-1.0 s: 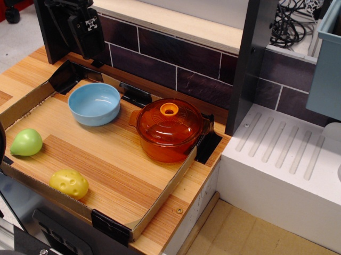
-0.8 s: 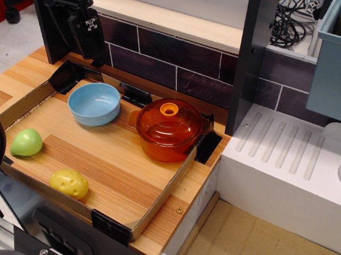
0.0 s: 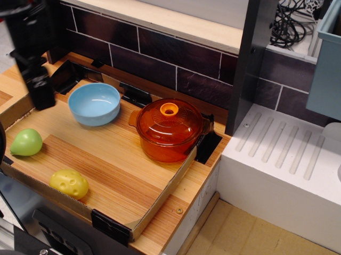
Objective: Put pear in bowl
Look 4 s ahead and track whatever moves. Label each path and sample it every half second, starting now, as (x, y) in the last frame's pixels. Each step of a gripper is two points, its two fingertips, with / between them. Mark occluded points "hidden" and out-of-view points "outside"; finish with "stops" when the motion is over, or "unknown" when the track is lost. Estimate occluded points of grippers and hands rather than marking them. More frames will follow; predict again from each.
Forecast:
green toy pear: (27, 143) (27, 143) (23, 140) (20, 138) (43, 96) (77, 96) (99, 84) (101, 98) (107, 104)
black robot gripper: (46, 107)/(42, 88) (28, 128)/(25, 109) (31, 148)/(26, 130) (28, 147)/(24, 129) (55, 105)/(46, 89) (88, 103)/(76, 89) (110, 92)/(97, 79) (100, 90)/(85, 75) (87, 59)/(70, 46)

